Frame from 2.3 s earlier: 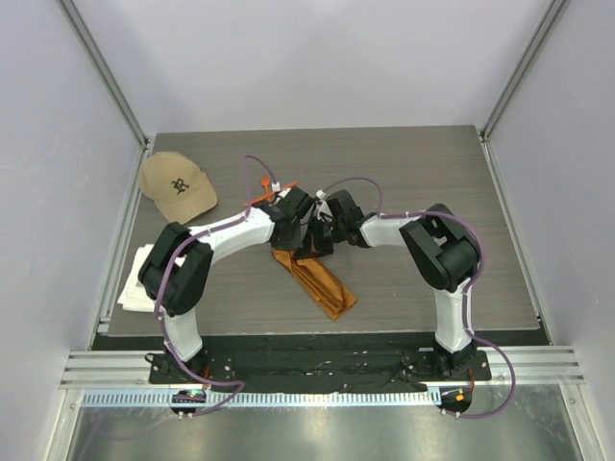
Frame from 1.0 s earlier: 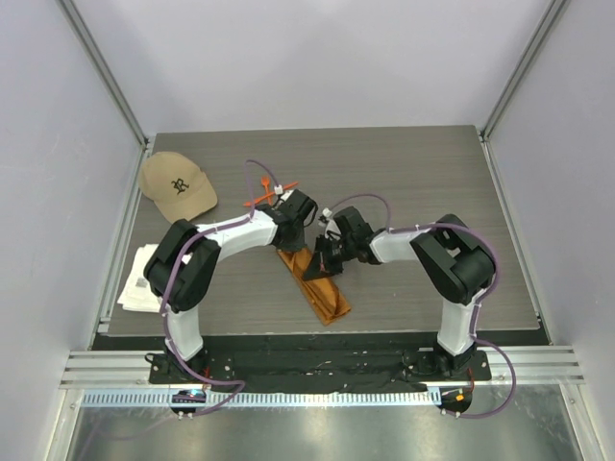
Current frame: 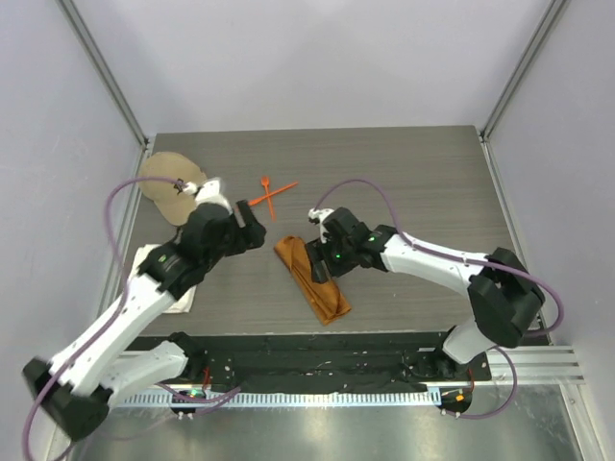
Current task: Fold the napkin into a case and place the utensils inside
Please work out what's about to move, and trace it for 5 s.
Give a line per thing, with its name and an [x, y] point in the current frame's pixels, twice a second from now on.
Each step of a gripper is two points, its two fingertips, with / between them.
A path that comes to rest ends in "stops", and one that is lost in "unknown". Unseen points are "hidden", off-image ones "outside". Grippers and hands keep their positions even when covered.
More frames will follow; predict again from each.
orange folded napkin: [311, 279] [311, 279] [311, 279] [311, 277] [311, 262] [319, 228] [328, 219] [332, 222] [337, 225] stops
robot's left gripper: [239, 235]/[265, 229] [222, 252]/[245, 246] [223, 256]/[246, 250] [223, 256]/[246, 251] [228, 256]/[251, 251] [245, 256]/[267, 251] [253, 253]/[275, 248] [257, 251]/[279, 247] [271, 247]/[292, 243] [330, 247]/[334, 246] [339, 253]/[342, 253]
robot's right gripper: [313, 279]/[333, 268] [295, 285]/[315, 270] [297, 284]/[311, 273] [307, 276]/[307, 276] [311, 249]/[311, 249] [314, 220]/[314, 220] [330, 210]/[330, 210] [336, 214]/[337, 215] [348, 214]/[353, 225] [362, 206]/[368, 209] [346, 226]/[347, 227]

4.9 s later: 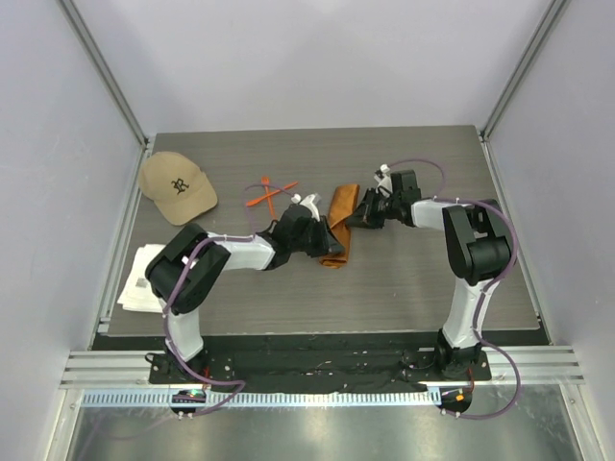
orange folded napkin: [339, 226] [345, 227] [345, 223] [347, 222] stops
robot's left gripper: [340, 249]/[343, 248] [331, 252]/[334, 252] [315, 232]/[324, 234] [317, 246]/[322, 246] [314, 243]/[319, 243] [307, 220]/[313, 220] [315, 214]/[322, 214] [306, 214]/[318, 214] [275, 168]/[292, 168] [280, 177]/[295, 185] [275, 187]/[287, 194]
robot's right gripper: [346, 223]/[347, 223] [350, 236]/[351, 236] [350, 231]/[352, 232] [356, 220]/[364, 224] [371, 202]/[379, 206] [372, 229]/[378, 233] [370, 224]/[376, 228] [373, 234]/[379, 238] [374, 215]/[396, 224] [360, 215]/[380, 220] [358, 220]/[378, 225]

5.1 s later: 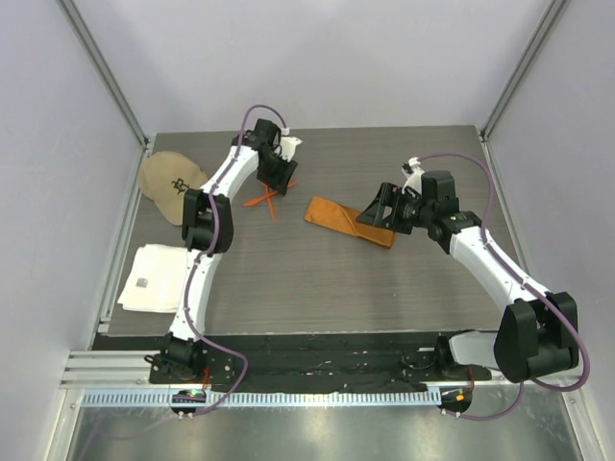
orange plastic knife: [270, 194] [271, 198] [294, 195] [306, 206] [314, 212] [327, 220] [333, 227] [335, 235] [341, 231] stops
robot's left gripper: [276, 188]/[285, 194] [280, 192]/[281, 192] [301, 186]/[301, 186] [314, 195]/[315, 195] [316, 199]/[316, 199] [319, 208]/[333, 213] [309, 240]/[323, 242] [324, 252]/[331, 248] [320, 249]/[326, 245] [322, 244]/[326, 240] [323, 244]/[327, 239]
robot's right gripper: [358, 219]/[377, 224] [337, 209]/[359, 222] [306, 175]/[323, 191] [313, 191]/[329, 206] [321, 175]/[336, 190] [323, 190]/[323, 191] [338, 193]/[338, 193] [340, 195]/[340, 195] [352, 191]/[352, 191] [357, 188]/[357, 189] [359, 187]/[359, 187]

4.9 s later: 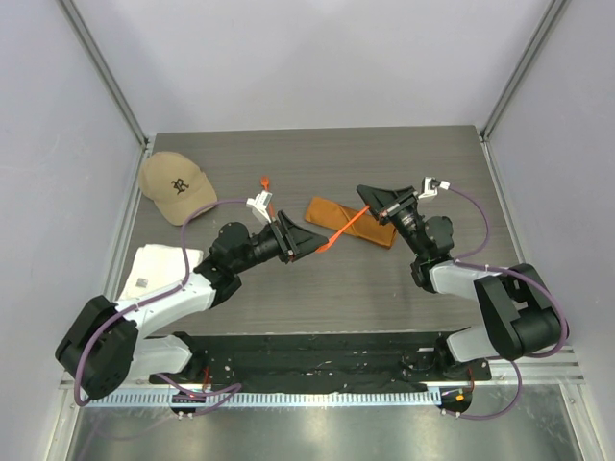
orange plastic knife: [343, 229] [344, 227] [344, 226] [335, 202] [316, 210] [313, 214] [317, 211] [323, 213] [332, 212] [340, 212] [345, 212]
robot's left gripper: [323, 244]/[327, 239] [323, 246]/[327, 241] [325, 243]/[326, 241] [314, 213]/[314, 213] [283, 222]/[283, 222] [287, 216]/[287, 216] [290, 211]/[290, 211] [298, 212]/[298, 211] [306, 211]/[306, 211] [316, 213]/[316, 213] [322, 211]/[322, 211]
robot's right gripper: [359, 187]/[359, 188] [361, 185]/[361, 185] [360, 186]/[360, 186] [366, 187]/[376, 201] [374, 224]/[400, 236] [379, 232]/[404, 245] [382, 231]/[406, 244] [382, 230]/[406, 244] [383, 235]/[406, 251] [384, 226]/[406, 243] [386, 223]/[408, 240]

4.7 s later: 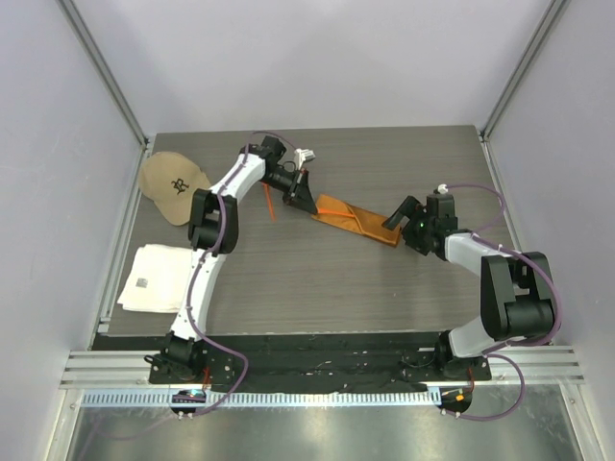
orange folded napkin: [357, 219] [361, 217] [362, 217] [362, 217] [362, 217] [363, 216] [363, 216] [364, 212] [367, 208] stops
orange plastic knife: [342, 213] [347, 211] [347, 211] [347, 211] [348, 211] [348, 210] [348, 210] [352, 208] [354, 205] [351, 204] [348, 205]
robot's left gripper: [318, 212]/[318, 212] [324, 210]/[324, 210] [323, 212]/[323, 212] [323, 211]/[323, 211] [323, 209]/[324, 209] [324, 210]/[324, 209] [323, 209]/[323, 209] [326, 208]/[327, 208] [333, 205]/[333, 204] [314, 201]/[328, 193] [286, 198]/[302, 193]
robot's right gripper: [385, 224]/[407, 241] [390, 222]/[412, 239] [393, 216]/[416, 231] [395, 212]/[395, 212] [395, 225]/[395, 225] [396, 231]/[396, 231] [398, 223]/[398, 223] [397, 226]/[397, 226] [397, 225]/[397, 225] [396, 224]/[396, 224] [386, 179]/[386, 179]

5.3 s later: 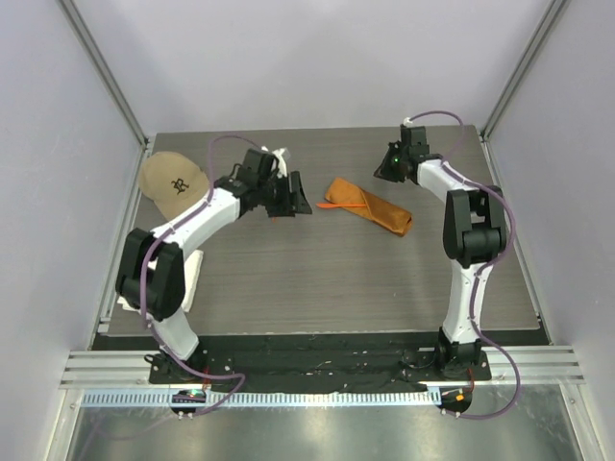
orange folded napkin: [369, 206] [365, 208] [368, 229] [368, 230] [368, 230] [368, 228] [369, 225] stops
orange plastic knife: [346, 206] [341, 211] [350, 245] [350, 246] [351, 246] [351, 244] [355, 245] [353, 228] [353, 231] [356, 226] [357, 224]
robot's left gripper: [295, 214]/[310, 211] [297, 241]/[312, 238] [302, 246]/[313, 244] [321, 268]/[329, 265] [332, 264]/[337, 262] [335, 263]/[335, 263] [341, 257]/[341, 257] [333, 237]/[333, 237] [331, 244]/[331, 244] [335, 229]/[335, 229] [335, 228]/[335, 228]
robot's right gripper: [375, 175]/[375, 175] [353, 191]/[353, 191] [348, 216]/[348, 216] [371, 204]/[372, 204] [378, 213]/[378, 213] [389, 224]/[389, 224] [398, 225]/[398, 225] [397, 223]/[397, 223] [397, 219]/[397, 219] stops

